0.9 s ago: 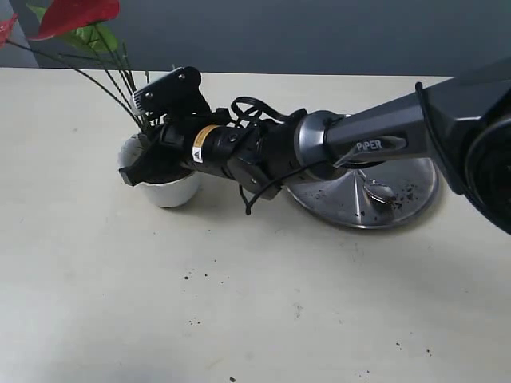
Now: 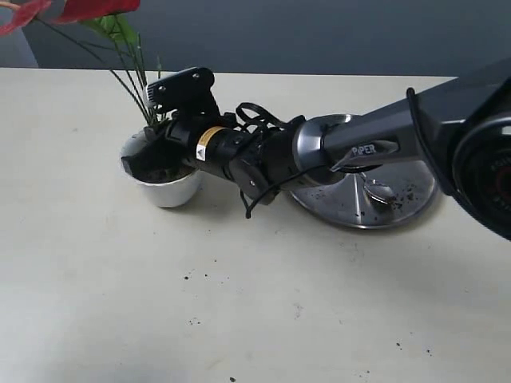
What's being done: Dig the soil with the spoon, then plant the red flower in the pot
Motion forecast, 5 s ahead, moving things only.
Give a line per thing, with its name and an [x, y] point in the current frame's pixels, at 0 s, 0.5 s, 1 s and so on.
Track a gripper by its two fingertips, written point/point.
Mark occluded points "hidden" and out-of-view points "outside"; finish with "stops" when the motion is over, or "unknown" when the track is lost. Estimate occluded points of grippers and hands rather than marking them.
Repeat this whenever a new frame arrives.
red flower with green stems: [102, 73] [105, 74] [108, 76] [110, 77] [103, 82] [95, 92] [93, 94] [95, 89] stops
white pot with soil: [163, 169] [159, 172] [155, 176] [151, 179] [145, 186] stops
robot's right gripper: [149, 132]/[156, 129] [152, 133]/[160, 130] [147, 142]/[155, 139] [153, 150]/[161, 147] [139, 161]/[147, 158] [135, 165]/[147, 160] [124, 178]/[153, 162] [128, 171]/[161, 153] [274, 103]/[274, 103] [321, 144]/[321, 144] [351, 113]/[351, 113]

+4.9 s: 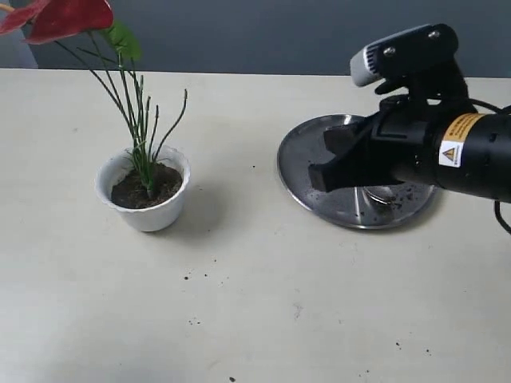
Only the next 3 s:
robot's right gripper: [329, 136]/[330, 136] outside outside outside stops

